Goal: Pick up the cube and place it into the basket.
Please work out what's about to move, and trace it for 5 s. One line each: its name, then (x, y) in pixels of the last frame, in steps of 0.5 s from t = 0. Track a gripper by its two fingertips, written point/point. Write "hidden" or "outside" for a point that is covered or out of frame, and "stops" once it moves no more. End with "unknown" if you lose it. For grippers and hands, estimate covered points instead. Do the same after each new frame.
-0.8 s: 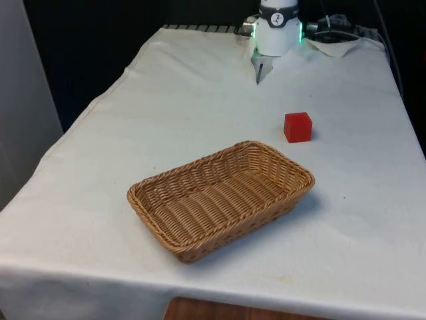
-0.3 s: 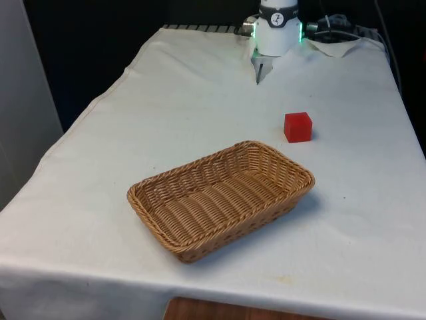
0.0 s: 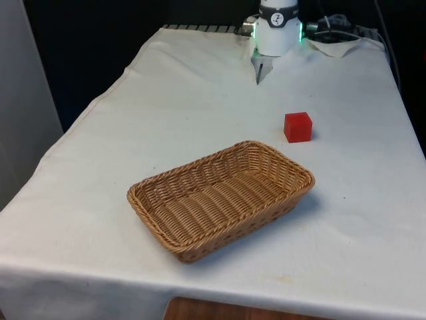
gripper: outside (288, 19)/(337, 20) (294, 40)/(341, 42) (298, 62)/(344, 64) (295, 82)/(340, 83) (287, 99)/(331, 99) (282, 115)/(324, 114) (281, 126)/(322, 124) (285, 132)/(318, 130) (289, 133)/(315, 132) (290, 128)/(317, 127)

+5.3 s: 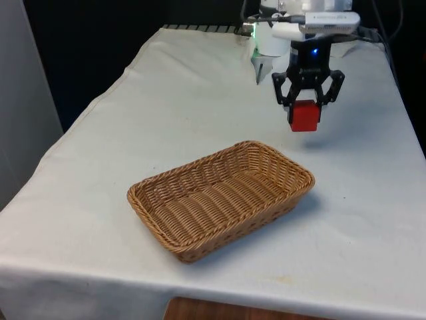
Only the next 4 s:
red cube: (304, 115) (306, 118) (300, 131) (282, 140) (263, 149) (250, 165) (237, 183) (227, 198) (226, 203)
gripper: (290, 123)/(318, 121) (291, 125)/(321, 124) (284, 138)/(316, 137) (265, 147)/(298, 147) (246, 156)/(280, 157) (230, 166)/(267, 166) (215, 175)/(256, 174) (201, 181)/(248, 180) (196, 175)/(250, 174)

